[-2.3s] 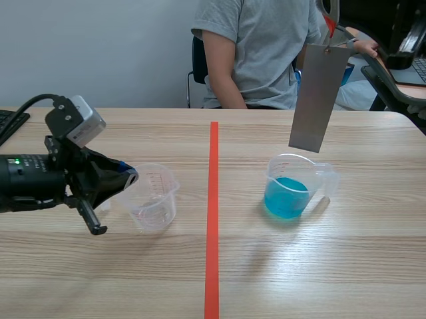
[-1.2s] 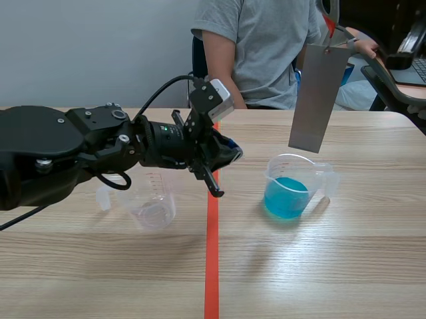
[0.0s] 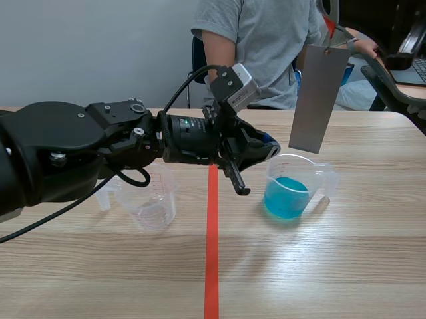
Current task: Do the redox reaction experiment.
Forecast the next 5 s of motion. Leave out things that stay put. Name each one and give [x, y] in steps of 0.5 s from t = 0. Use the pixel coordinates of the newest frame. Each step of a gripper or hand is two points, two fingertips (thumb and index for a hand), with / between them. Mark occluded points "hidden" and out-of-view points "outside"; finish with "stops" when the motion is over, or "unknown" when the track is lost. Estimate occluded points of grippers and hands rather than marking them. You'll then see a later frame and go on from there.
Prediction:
metal plate with red tab: [318, 95] [318, 95] [318, 95] [318, 95] [318, 95] [315, 90] [271, 74] [180, 76] [121, 93] [131, 121] [138, 145]
hand on the right: [375, 55]/[395, 51] [374, 54]/[395, 51] [373, 53]/[394, 50] [373, 53]/[394, 51] [373, 54]/[394, 51] [373, 55]/[394, 52] [371, 54]/[405, 54] [373, 54]/[401, 53] outside outside [372, 52]/[400, 54]
robot's left gripper: [275, 145]/[275, 145] [275, 145]/[275, 145] [273, 144]/[273, 144] [155, 146]/[155, 146] [18, 229]/[18, 229] outside outside outside outside outside outside
robot's right gripper: outside outside outside outside outside outside outside outside outside [79, 35]/[80, 33] [112, 81]/[113, 80]

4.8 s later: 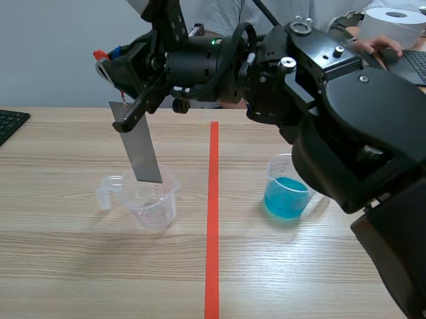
metal plate with red tab: [136, 138] [140, 155] [144, 172] [133, 184] [121, 195] [116, 200] stops
hand on the right: [371, 52]/[400, 54] [372, 52]/[400, 54] [373, 53]/[400, 54] [380, 53]/[404, 53] [388, 54]/[409, 51] [388, 56]/[411, 51] [390, 52]/[411, 45] [395, 55]/[415, 52] stops
robot's left gripper: outside outside outside outside outside outside outside outside outside/[34, 262] outside/[63, 181] [33, 155]/[100, 195]
robot's right gripper: [99, 60]/[100, 59] [118, 103]/[119, 102] [113, 127]/[131, 106] [25, 164]/[75, 111] [41, 143]/[95, 102] [131, 63]/[187, 28] [257, 99]/[310, 55] [297, 129]/[350, 85] [297, 127]/[350, 83] [297, 127]/[350, 83] [297, 123]/[350, 82]

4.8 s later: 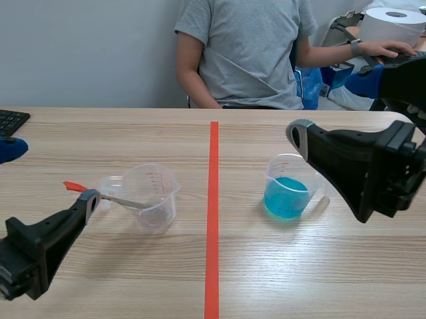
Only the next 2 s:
robot's left gripper: [20, 149]/[89, 189] [31, 146]/[99, 184] stops

